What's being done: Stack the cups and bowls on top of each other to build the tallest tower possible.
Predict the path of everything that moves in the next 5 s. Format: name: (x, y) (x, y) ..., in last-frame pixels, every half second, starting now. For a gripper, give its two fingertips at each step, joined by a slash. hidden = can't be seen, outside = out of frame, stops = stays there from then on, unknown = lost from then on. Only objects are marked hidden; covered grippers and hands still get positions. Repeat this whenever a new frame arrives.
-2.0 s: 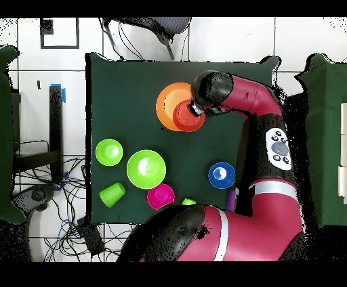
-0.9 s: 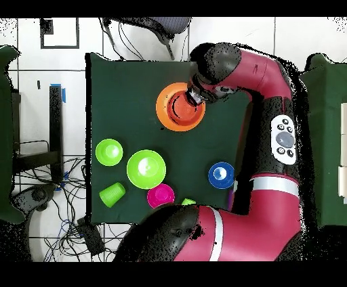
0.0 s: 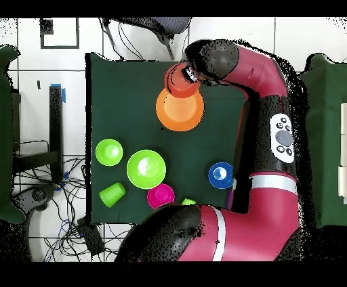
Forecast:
red bowl: (182, 80) (181, 88) (181, 92) (182, 96) (184, 99) (184, 102) (183, 110) (184, 110) (182, 109) (180, 107) (180, 106)
gripper: (195, 70)/(195, 70) (192, 78)/(192, 78) (191, 82)/(191, 82) (193, 86)/(193, 86) (195, 88)/(195, 88) (195, 93)/(195, 93) (194, 102)/(194, 102) (196, 103)/(196, 103) (191, 98)/(191, 98) (190, 95)/(190, 95) (189, 95)/(189, 95)

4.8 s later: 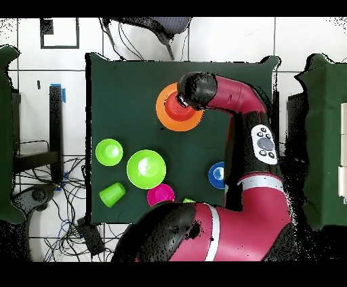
gripper: (189, 95)/(189, 95) (189, 95)/(189, 95) (187, 96)/(191, 93) (185, 98)/(193, 91) (185, 99)/(193, 91) (186, 98)/(194, 90) (186, 92)/(194, 84) (188, 94)/(196, 86) (191, 96)/(199, 88) (191, 100)/(199, 92) (189, 105)/(197, 97)

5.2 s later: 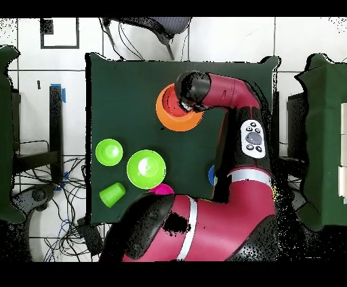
gripper: (189, 106)/(196, 99) (189, 107)/(196, 99) (189, 107)/(197, 100) (190, 107)/(198, 100) (191, 107)/(198, 100) (192, 104)/(199, 96) (194, 98)/(202, 90) (196, 95)/(204, 87) (211, 98)/(218, 90) (221, 98)/(228, 90) (226, 94)/(231, 85)

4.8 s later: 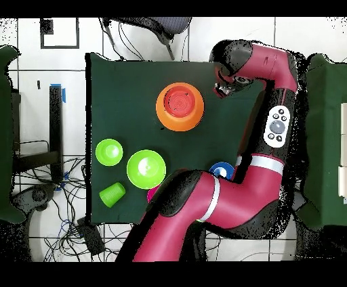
gripper: (224, 96)/(230, 88) (227, 92)/(233, 83) (230, 87)/(236, 79) (231, 87)/(237, 78) (231, 87)/(237, 78) (230, 88)/(236, 79) (230, 89)/(236, 80) (231, 97)/(235, 88) (232, 109)/(236, 100) (232, 123)/(235, 113) (231, 133)/(235, 123)

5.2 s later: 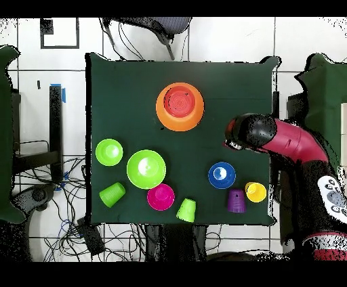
blue bowl: (222, 175) (222, 175) (222, 175) (222, 175) (222, 175) (222, 175) (223, 175) (223, 178) (223, 185) stops
gripper: (230, 142)/(234, 132) (228, 150)/(232, 140) (226, 157)/(229, 146) (224, 159)/(226, 149) (218, 163)/(220, 154) (214, 166)/(216, 156) (217, 166)/(218, 157) (221, 166)/(223, 156) (223, 165)/(225, 155) (230, 159)/(231, 149) (232, 161)/(234, 150)

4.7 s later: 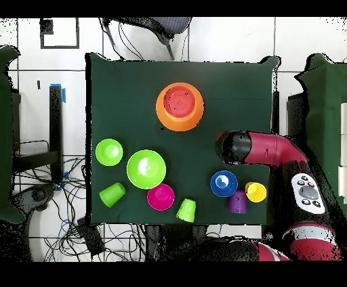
blue bowl: (224, 184) (224, 184) (224, 184) (224, 184) (224, 184) (224, 184) (224, 184) (223, 184) (223, 185) (225, 181) (220, 160)
gripper: (232, 158)/(234, 148) (230, 164)/(232, 154) (228, 171)/(230, 161) (226, 174)/(228, 164) (225, 178)/(227, 169) (222, 180)/(224, 171) (220, 181)/(221, 171) (222, 175)/(222, 175) (223, 176)/(223, 176) (225, 171)/(225, 171) (223, 151)/(223, 151)

